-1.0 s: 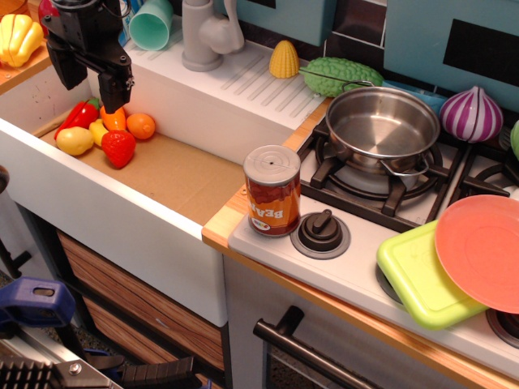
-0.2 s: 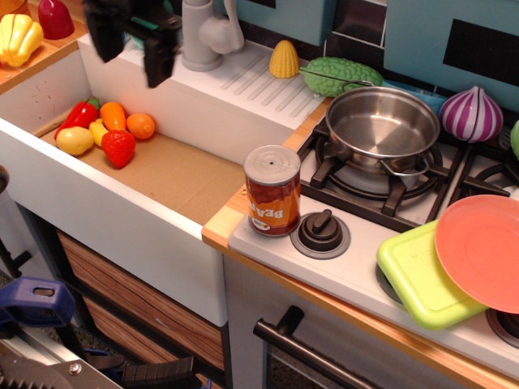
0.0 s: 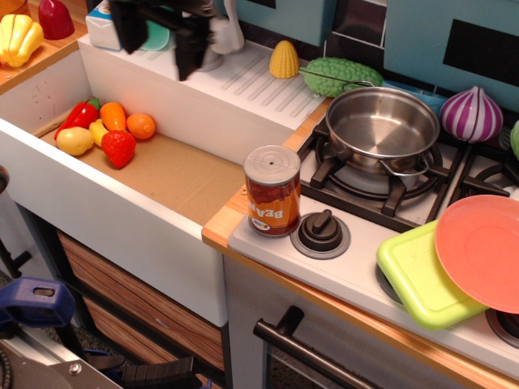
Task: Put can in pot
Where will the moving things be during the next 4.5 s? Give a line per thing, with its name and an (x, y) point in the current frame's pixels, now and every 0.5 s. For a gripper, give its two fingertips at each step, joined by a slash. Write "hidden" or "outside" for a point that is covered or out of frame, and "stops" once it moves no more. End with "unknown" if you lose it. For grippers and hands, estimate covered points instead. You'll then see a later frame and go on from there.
orange can of beans: (272, 191) (272, 191) (272, 191) (272, 191) (271, 190) (268, 189) (264, 187) (274, 95) (347, 49) (370, 65)
black robot gripper: (131, 53)/(182, 79) (195, 83)/(259, 112) (230, 117)/(298, 147) (246, 138)/(312, 167) (236, 156)/(299, 183) (234, 174)/(293, 200) (234, 186)/(289, 210) (244, 86)/(302, 113) (317, 44)/(376, 69) (341, 62)/(397, 85)

